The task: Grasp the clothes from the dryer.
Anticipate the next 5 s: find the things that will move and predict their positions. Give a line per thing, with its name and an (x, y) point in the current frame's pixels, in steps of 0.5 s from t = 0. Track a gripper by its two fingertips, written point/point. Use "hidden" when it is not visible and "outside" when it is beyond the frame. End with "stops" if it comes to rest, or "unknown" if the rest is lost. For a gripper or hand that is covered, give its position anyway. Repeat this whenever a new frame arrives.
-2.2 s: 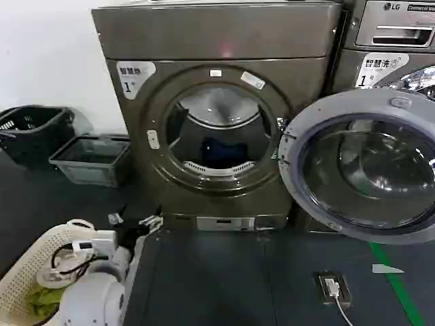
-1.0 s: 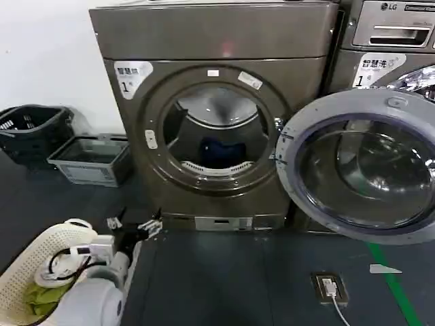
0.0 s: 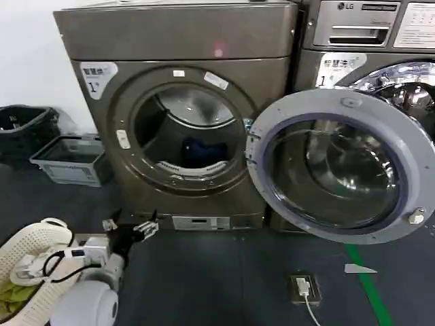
dark blue garment: (204, 153) (201, 153) (198, 153) (196, 157) (195, 163) (195, 170) (194, 177) (193, 184) (192, 192) (191, 200) (189, 210)
robot gripper: (122, 209)/(156, 210) (123, 209)/(157, 210) (124, 209)/(158, 210) (125, 210)/(159, 211) (126, 211)/(160, 213) (126, 214)/(159, 215) stops

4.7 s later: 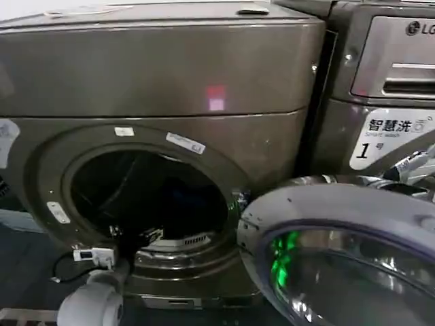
dark blue garment: (190, 203) (188, 215) (186, 224) stops
robot gripper: (127, 216)/(161, 217) (128, 216)/(162, 217) (129, 214)/(163, 215) (135, 206)/(167, 209) (143, 198)/(171, 200) (147, 205)/(170, 212) (150, 213)/(169, 222) (150, 219)/(167, 225) (151, 220)/(168, 227) (157, 226)/(167, 230) (162, 229)/(167, 230)

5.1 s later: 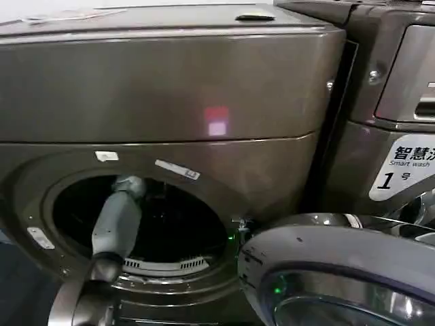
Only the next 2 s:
dark blue garment: (186, 224) (184, 223) (182, 218) (181, 213) (180, 209)
robot gripper: (163, 229)/(167, 230) (163, 226)/(167, 228) (165, 209)/(169, 211) (168, 198)/(171, 199) (170, 187)/(174, 189)

